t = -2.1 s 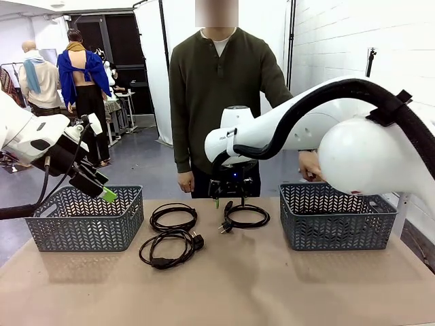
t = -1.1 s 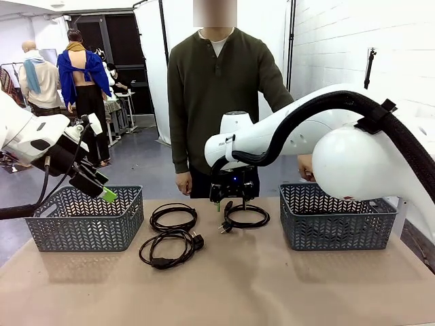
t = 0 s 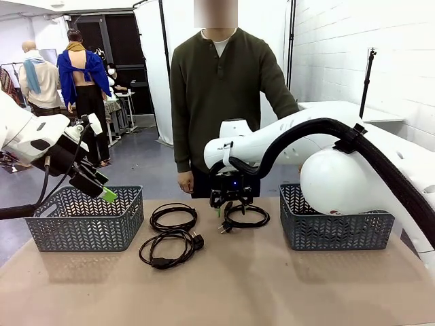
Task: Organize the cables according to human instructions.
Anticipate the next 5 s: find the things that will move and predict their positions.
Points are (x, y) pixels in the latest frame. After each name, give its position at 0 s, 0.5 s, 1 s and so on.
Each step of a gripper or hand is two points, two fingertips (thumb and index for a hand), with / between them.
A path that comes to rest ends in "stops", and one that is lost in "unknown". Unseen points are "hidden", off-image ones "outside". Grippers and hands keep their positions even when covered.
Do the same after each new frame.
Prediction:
coiled black power cable: (245, 217) (245, 217) (245, 217) (246, 217) (249, 219) (247, 209) (243, 195) (240, 184) (240, 182) (242, 174) (250, 162)
hand on the right: (311, 181)/(328, 184) (311, 181)/(328, 184) (312, 181)/(329, 184) (312, 181)/(329, 184) (311, 181)/(328, 184) (307, 180)/(323, 183) (286, 183)/(296, 186) (264, 186)/(268, 188) (259, 186)/(264, 188) stops
robot's right gripper: (243, 214)/(220, 216) (241, 218)/(218, 220) (241, 220)/(219, 222) (237, 221)/(225, 223) (234, 221)/(230, 221) (231, 215)/(227, 215) (230, 194)/(227, 195) (241, 184)/(240, 186) (243, 186)/(243, 188) (241, 182)/(241, 185) (254, 163)/(254, 165)

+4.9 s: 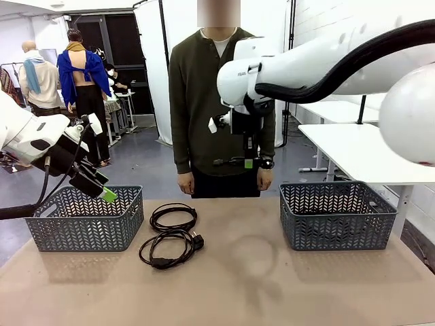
coiled black power cable: (244, 162) (272, 159) (296, 161) (305, 166) (306, 168) (309, 172) (319, 179) (328, 186) (328, 192) (327, 203) (326, 215)
robot's right gripper: (249, 165)/(249, 167) (277, 161)/(278, 164) (303, 164)/(303, 167) (310, 170)/(311, 173) (310, 170)/(311, 173) (314, 174)/(314, 177) (323, 181)/(324, 184) (334, 188)/(336, 191) (334, 195)/(335, 198) (330, 196)/(331, 199) (331, 197)/(333, 202)

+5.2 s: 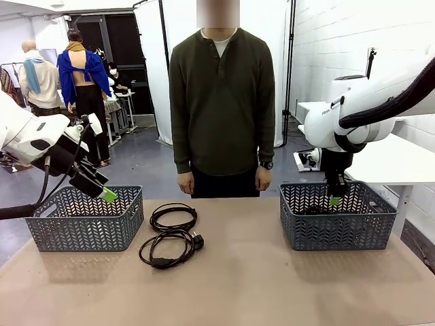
hand on the left: (192, 192)/(188, 192) (192, 192)/(188, 192) (192, 192)/(188, 192) (192, 192)/(188, 192) (192, 192)/(188, 192) (193, 192)/(189, 192) (193, 192)/(189, 192) (192, 192)/(188, 192) (159, 184)/(153, 187) (126, 177)/(118, 183) (132, 181)/(112, 185)
hand on the right: (256, 189)/(260, 190) (256, 189)/(260, 190) (256, 189)/(260, 190) (257, 188)/(261, 190) (257, 188)/(261, 190) (257, 189)/(261, 190) (257, 190)/(261, 191) (257, 190)/(261, 192) (259, 190)/(263, 192) (262, 191)/(266, 192) (274, 187)/(278, 189)
robot's right gripper: (330, 196)/(333, 204) (328, 183)/(334, 199) (331, 181)/(337, 197) (330, 179)/(335, 195) (329, 170)/(326, 186) (307, 178)/(299, 195) (287, 190)/(281, 208) stops

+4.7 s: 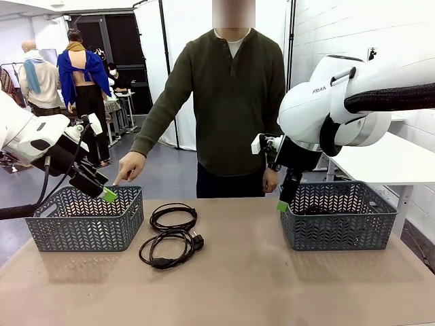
hand on the right: (264, 191)/(268, 192) (281, 185)/(284, 187) (279, 187)/(283, 190) (267, 190)/(270, 193) (257, 193)/(261, 194) (262, 191)/(266, 192) (260, 191)/(264, 192) (258, 191)/(262, 193) stops
robot's left gripper: (113, 199)/(106, 183) (113, 199)/(106, 183) (113, 199)/(106, 183) (119, 202)/(113, 185) (147, 217)/(144, 198) (159, 234)/(157, 214) (161, 237)/(159, 216) (162, 238)/(160, 218) (171, 247)/(168, 228) (180, 253)/(178, 234) (182, 261)/(180, 242)

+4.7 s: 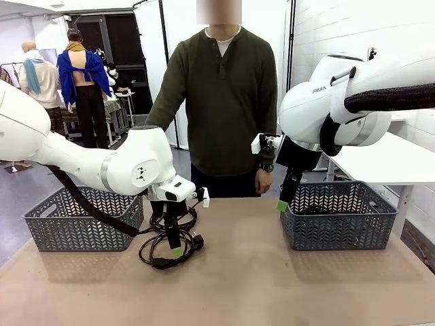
coiled black power cable: (171, 249) (171, 249) (171, 249) (171, 249) (171, 249) (171, 249) (178, 248) (186, 247) (182, 221) (159, 193) (137, 181)
hand on the left: (135, 181)/(117, 185) (134, 181)/(116, 186) (134, 181)/(115, 186) (134, 181)/(115, 186) (133, 182)/(114, 186) (133, 182)/(113, 187) (133, 182)/(115, 186) (134, 181)/(116, 186) (137, 181)/(121, 184) (160, 184)/(149, 185) (187, 190)/(183, 190)
robot's left gripper: (180, 256)/(178, 237) (184, 264)/(181, 245) (185, 269)/(182, 250) (182, 272)/(180, 252) (183, 273)/(181, 253) (185, 275)/(183, 257) (186, 270)/(185, 261) (187, 266)/(187, 263) (187, 239)/(187, 236) (159, 207)/(160, 204) (128, 195)/(129, 191)

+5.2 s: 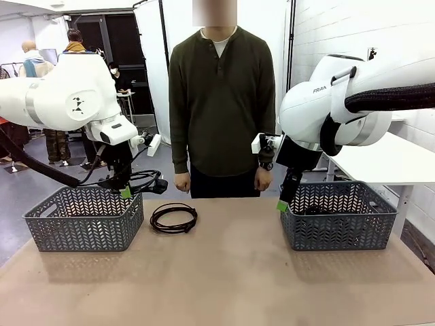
coiled black power cable: (133, 183) (135, 183) (120, 183) (105, 185) (90, 187) (88, 191) (81, 213) (82, 230) stops
robot's left gripper: (127, 196)/(129, 193) (129, 196)/(130, 193) (114, 195)/(115, 192) (86, 192)/(88, 190) (79, 197)/(81, 194) (82, 202)/(83, 199) (82, 205)/(84, 201) (81, 202)/(88, 190) (79, 196)/(90, 180) (79, 196)/(90, 180) (84, 197)/(94, 181)

